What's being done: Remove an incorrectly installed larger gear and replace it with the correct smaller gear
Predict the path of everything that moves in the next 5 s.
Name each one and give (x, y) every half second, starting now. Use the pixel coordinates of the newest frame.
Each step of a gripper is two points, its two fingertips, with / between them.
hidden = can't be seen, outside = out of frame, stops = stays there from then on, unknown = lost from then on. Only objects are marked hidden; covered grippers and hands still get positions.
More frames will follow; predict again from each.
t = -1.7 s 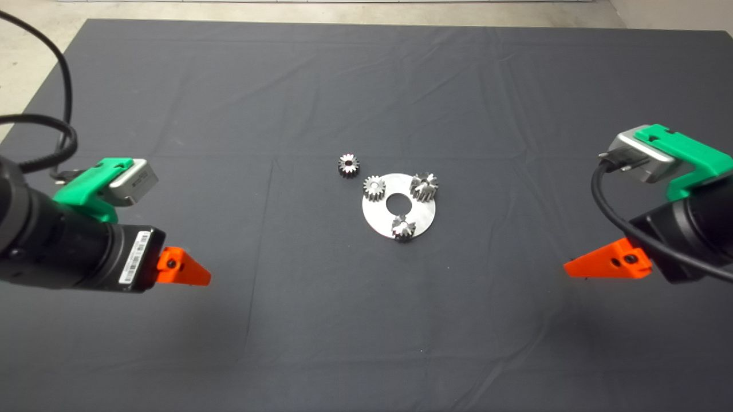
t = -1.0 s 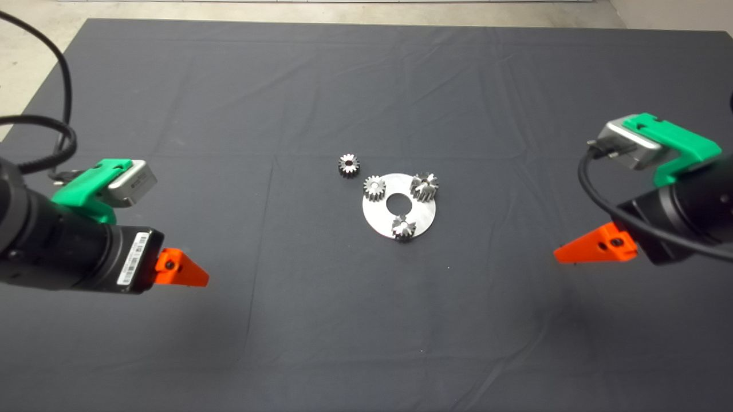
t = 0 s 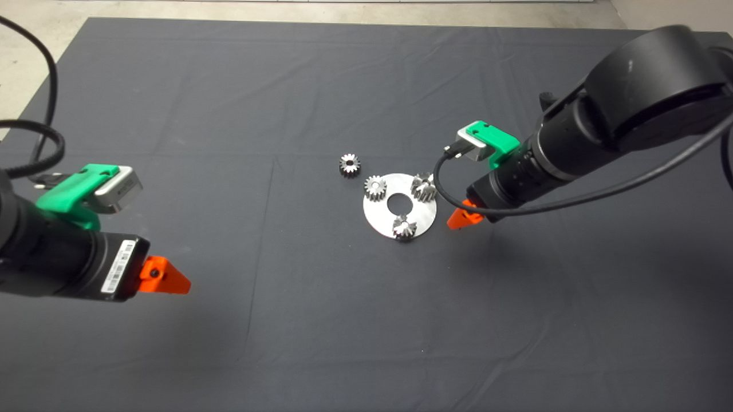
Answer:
robot's right gripper: (458, 224)/(501, 196) (435, 201)/(475, 176) (424, 198)/(464, 176) (416, 197)/(456, 178) (408, 199)/(447, 180) (406, 193)/(442, 176) (409, 189)/(441, 176) (409, 189)/(436, 177) (406, 188)/(432, 177) (405, 188)/(430, 177) (411, 190)/(437, 179)

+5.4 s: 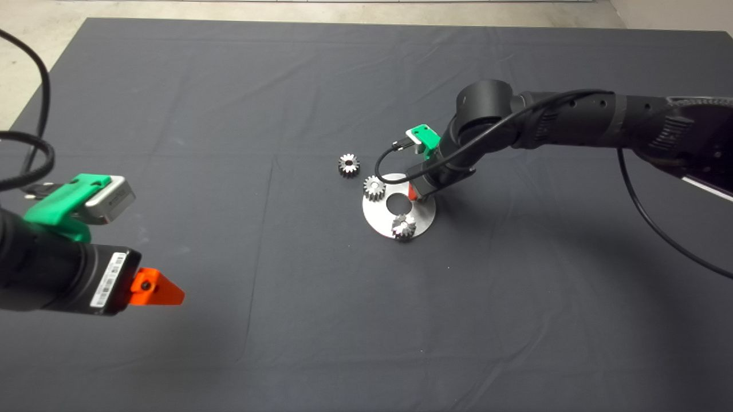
large metal gear: (424, 188) (424, 188) (424, 188) (424, 188) (424, 185) (426, 163) (438, 166) (483, 182) (483, 197) (483, 212) (481, 213)
robot's right gripper: (413, 196)/(439, 185) (415, 196)/(437, 187) (416, 195)/(435, 187) (416, 195)/(434, 187) (416, 194)/(434, 186) (417, 164)/(437, 157) (430, 168)/(449, 161) (474, 194)/(494, 188) (478, 215)/(497, 209) (478, 218)/(498, 212) (478, 209)/(500, 201)

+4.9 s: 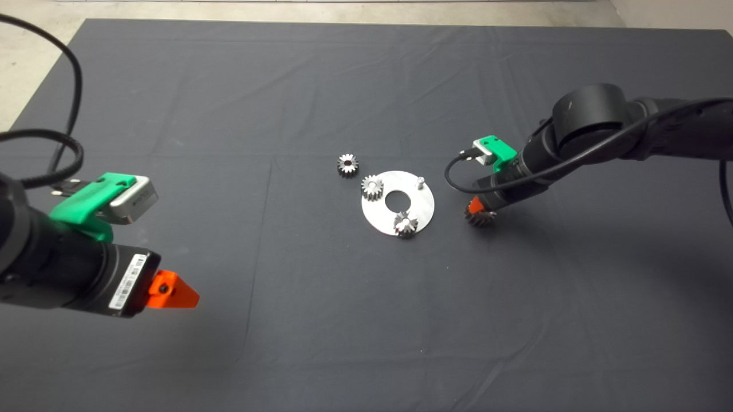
robot's right gripper: (476, 210)/(498, 202) (479, 182)/(504, 173) (427, 164)/(457, 153) (382, 139)/(416, 130) (349, 126)/(387, 118) (334, 128)/(373, 115) (335, 149)/(371, 132) (336, 152)/(371, 133) (330, 167)/(363, 145) stops

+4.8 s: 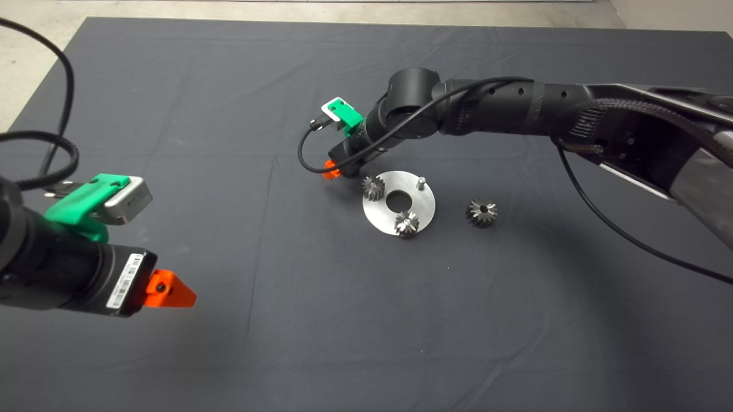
robot's right gripper: (329, 172)/(360, 149) (330, 175)/(361, 153) (333, 174)/(362, 153) (337, 171)/(362, 154) (339, 171)/(361, 157) (341, 170)/(360, 158) (342, 169)/(357, 159) (342, 168)/(356, 159) (342, 167)/(356, 159) (363, 139)/(377, 130) (415, 166)/(430, 155)

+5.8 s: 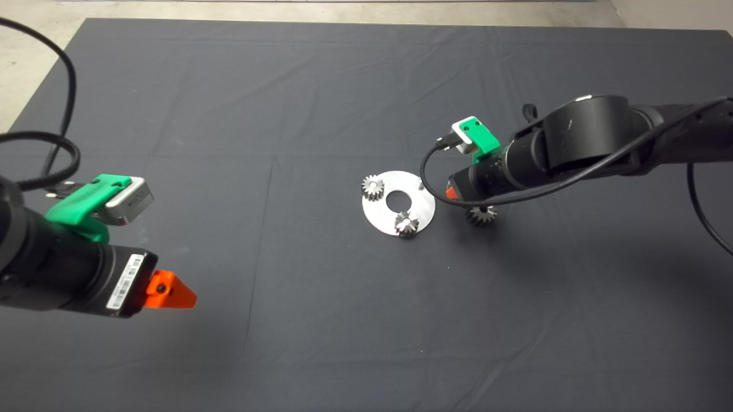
robot's right gripper: (453, 191)/(469, 183) (449, 187)/(466, 181) (440, 180)/(458, 175) (429, 182)/(446, 177) (430, 182)/(447, 177) (430, 182)/(448, 178) (425, 183)/(442, 178) (423, 180)/(440, 176) (420, 177)/(437, 173) (418, 177)/(435, 173) (414, 179)/(432, 174)

